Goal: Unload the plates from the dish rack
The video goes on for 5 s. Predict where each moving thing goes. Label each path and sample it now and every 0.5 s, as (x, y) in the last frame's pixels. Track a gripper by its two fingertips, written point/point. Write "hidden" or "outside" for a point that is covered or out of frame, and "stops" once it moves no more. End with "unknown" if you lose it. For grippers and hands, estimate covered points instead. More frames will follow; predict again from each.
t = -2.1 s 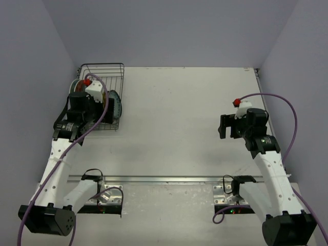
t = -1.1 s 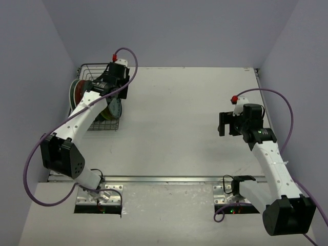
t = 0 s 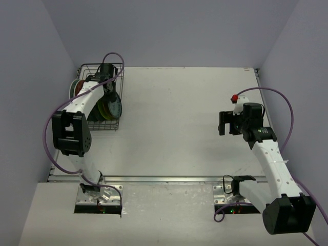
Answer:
small blue-patterned plate: (114, 105) (114, 98) (120, 80) (160, 113) (164, 120) (173, 108) (190, 88) (186, 92) (183, 93) stops
robot's left gripper: (109, 101)/(111, 102) (106, 97)/(107, 97) (115, 77)/(116, 77) (156, 111)/(156, 111) (160, 115)/(160, 115) (150, 106)/(161, 115) (128, 94)/(145, 99) (116, 86)/(133, 89) (105, 89)/(115, 90) (98, 93)/(107, 94) (102, 98)/(107, 99)
robot's right gripper: (219, 128)/(236, 126) (219, 126)/(237, 125) (210, 117)/(225, 114) (188, 115)/(194, 111) (178, 118)/(180, 117) (179, 115)/(179, 115) (205, 90)/(205, 90) (196, 95)/(196, 95) (191, 96)/(193, 98) (190, 92)/(200, 98) (188, 87)/(201, 90)

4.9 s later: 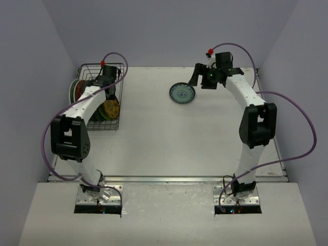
small yellow patterned plate: (111, 106) (111, 104) (122, 76) (153, 96) (160, 100) (185, 89) (185, 88) (182, 92) stops
robot's left gripper: (101, 97)/(106, 98) (103, 99)/(103, 99) (104, 69)/(104, 69) (141, 88)/(141, 88) (145, 95)/(149, 97) (122, 84)/(140, 90) (117, 84)/(135, 88) (107, 83)/(126, 88) (103, 94)/(116, 98) (93, 97)/(106, 101) (97, 101)/(102, 102)
robot's right gripper: (189, 85)/(201, 88) (189, 95)/(201, 97) (182, 92)/(194, 92) (172, 97)/(179, 94) (168, 101)/(168, 101) (198, 87)/(198, 87) (193, 89)/(194, 89) (191, 90)/(204, 94) (190, 90)/(206, 89) (191, 97)/(206, 96) (191, 97)/(206, 96)

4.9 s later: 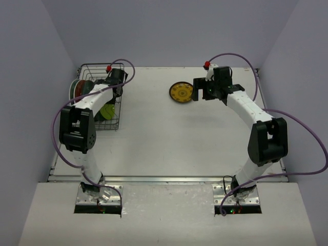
small lime green plate: (106, 106) (106, 104) (105, 100) hidden (150, 87) (161, 97) (176, 88) (183, 87) (183, 91) stops
robot's left gripper: (97, 101)/(104, 103) (99, 99)/(99, 99) (99, 90)/(99, 90) (113, 73)/(113, 73) (142, 83)/(142, 83) (148, 92)/(149, 92) (113, 80)/(131, 84) (104, 84)/(124, 87) (94, 83)/(113, 85) (90, 89)/(103, 91) (91, 94)/(101, 96)
robot's right gripper: (192, 97)/(207, 95) (192, 97)/(207, 95) (191, 96)/(206, 95) (188, 96)/(202, 94) (175, 92)/(185, 90) (170, 96)/(171, 96) (193, 82)/(193, 82) (193, 88)/(193, 88) (189, 90)/(201, 94) (188, 83)/(203, 82) (184, 91)/(199, 89)

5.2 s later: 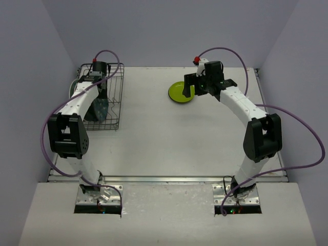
large dark teal plate: (99, 101) (99, 100) (105, 74) (131, 85) (148, 99) (157, 99) (191, 89) (216, 93) stops
robot's left gripper: (91, 96)/(98, 97) (93, 96)/(94, 96) (91, 70)/(92, 70) (129, 84)/(130, 85) (142, 94)/(142, 95) (141, 92)/(146, 95) (124, 81)/(138, 84) (116, 77)/(133, 79) (111, 75)/(129, 77) (104, 74)/(123, 75) (88, 72)/(107, 72)
robot's right gripper: (183, 93)/(198, 90) (182, 94)/(197, 91) (180, 93)/(194, 90) (171, 91)/(182, 87) (164, 100)/(169, 97) (165, 107)/(165, 107) (205, 95)/(205, 96) (222, 102)/(222, 103) (222, 101)/(222, 101) (223, 98)/(228, 108) (219, 88)/(231, 94)

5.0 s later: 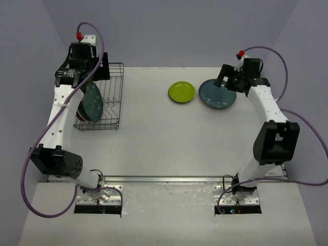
large dark teal plate: (92, 101) (92, 101) (92, 101) (92, 99) (104, 89) (128, 85) (148, 99) (149, 99) (162, 95) (202, 87) (216, 89)
robot's left gripper: (87, 73)/(105, 73) (77, 87)/(90, 87) (83, 98)/(91, 98) (87, 99)/(88, 99) (83, 69)/(84, 69) (131, 88)/(132, 88) (141, 95)/(142, 96) (143, 96)/(143, 96) (140, 91)/(147, 95) (124, 80)/(136, 82) (119, 79)/(132, 80)
robot's right gripper: (215, 84)/(228, 88) (200, 98)/(216, 93) (200, 97)/(216, 92) (200, 98)/(216, 94) (197, 99)/(213, 95) (184, 101)/(194, 98) (168, 110)/(175, 107) (164, 108)/(164, 108) (172, 108)/(172, 108) (214, 98)/(215, 99) (220, 102)/(220, 102)

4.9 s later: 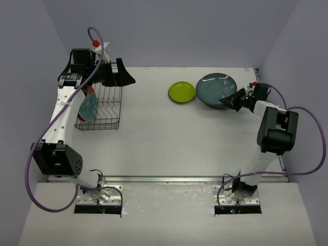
large dark teal plate: (216, 89) (216, 90) (217, 92) (219, 94) (220, 96) (219, 95) (218, 94) (216, 91) stops
robot's left gripper: (121, 80)/(134, 81) (120, 82)/(133, 83) (120, 82)/(133, 83) (119, 83)/(132, 84) (105, 79)/(122, 77) (100, 78)/(118, 77) (100, 78)/(118, 76) (99, 79)/(117, 77) (79, 77)/(92, 76) (75, 89)/(82, 89) (75, 95)/(81, 95)
robot's right gripper: (220, 100)/(220, 101) (220, 101)/(220, 101) (220, 99)/(220, 100) (219, 96)/(222, 105) (223, 98)/(230, 110) (224, 96)/(233, 108) (220, 97)/(229, 107) (216, 96)/(226, 106) (210, 89)/(222, 95) (202, 100)/(215, 100) (202, 101)/(215, 102)

